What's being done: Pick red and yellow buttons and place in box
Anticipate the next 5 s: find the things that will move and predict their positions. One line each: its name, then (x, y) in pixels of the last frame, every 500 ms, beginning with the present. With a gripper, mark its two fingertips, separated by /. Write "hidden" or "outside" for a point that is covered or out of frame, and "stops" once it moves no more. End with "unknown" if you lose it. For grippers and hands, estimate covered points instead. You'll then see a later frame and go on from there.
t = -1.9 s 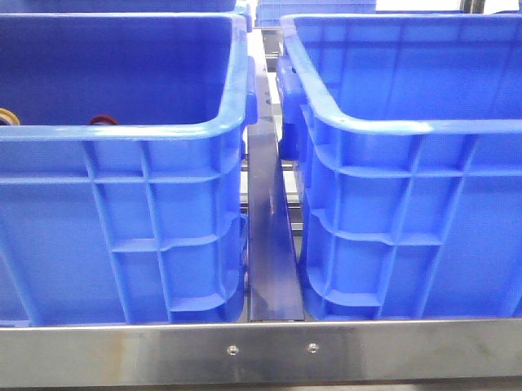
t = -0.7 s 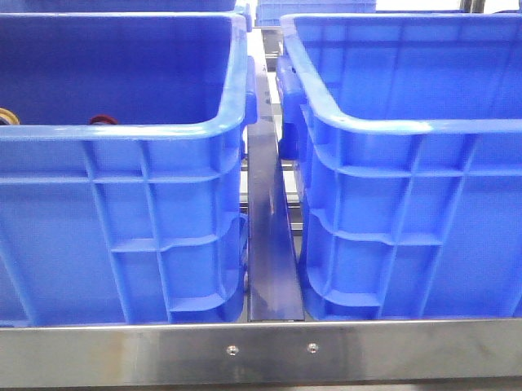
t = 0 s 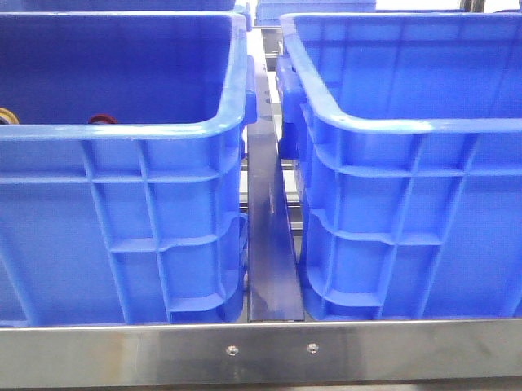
yellow push button: (2, 126) (2, 126) (2, 126) hidden hidden hidden (193, 21) stops
left gripper: outside outside (0, 159)/(0, 156) outside (0, 47)/(3, 31) (101, 50)/(120, 32) (186, 55)/(219, 35) stops

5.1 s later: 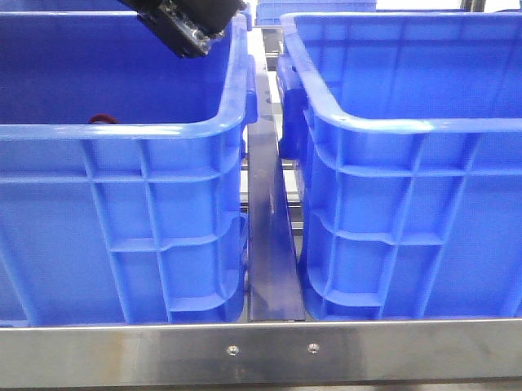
yellow push button: (193, 21) (193, 21) (193, 21) (272, 39) (350, 57) (429, 75) (422, 112) (419, 121) stops
left gripper: (186, 55)/(219, 35) (186, 55)/(219, 35) (186, 54)/(219, 34) (181, 49)/(223, 34) (175, 45)/(228, 33) (170, 41)/(232, 33) (170, 42)/(232, 34) (169, 43)/(232, 35) (166, 45)/(229, 36) (158, 47)/(227, 31) (62, 45)/(135, 36)
right gripper: outside outside outside outside outside (420, 55)/(450, 55) (410, 101)/(443, 101) (404, 107)/(455, 106) (416, 73)/(471, 70) (479, 29)/(507, 26) outside

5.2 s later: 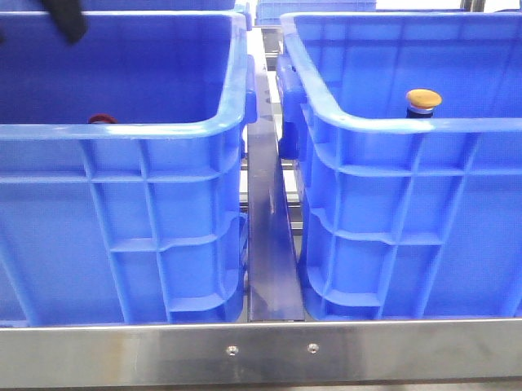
red push button: (91, 137) (91, 137) (91, 137) (91, 137) (93, 91) (127, 18) (207, 10) (214, 13) (220, 15) (220, 15) (247, 10)
left gripper: (0, 42)/(75, 41) (11, 109)/(87, 108) (39, 151)/(106, 149) (59, 152)/(93, 149) (69, 106)/(102, 103) (109, 50)/(142, 29) (189, 42)/(222, 21) (197, 45)/(230, 22) (203, 48)/(237, 24) (202, 49)/(237, 24) (180, 8)/(238, 0)
right gripper: outside outside outside outside outside outside outside outside (225, 0)/(254, 12) (226, 0)/(253, 13) (251, 0)/(275, 7)

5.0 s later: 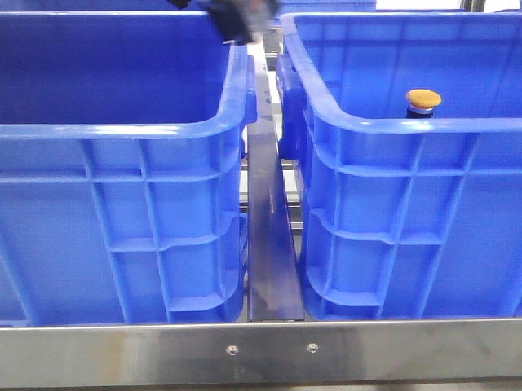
red push button: (247, 10) (428, 12) (489, 49) (496, 80) (495, 107) (495, 124) stops
right gripper: (251, 0)/(275, 7) (422, 0)/(450, 4) (484, 25)/(513, 30) (487, 57)/(520, 61) (481, 90)/(519, 90) (480, 87)/(520, 85) (484, 53)/(520, 51) outside outside outside outside

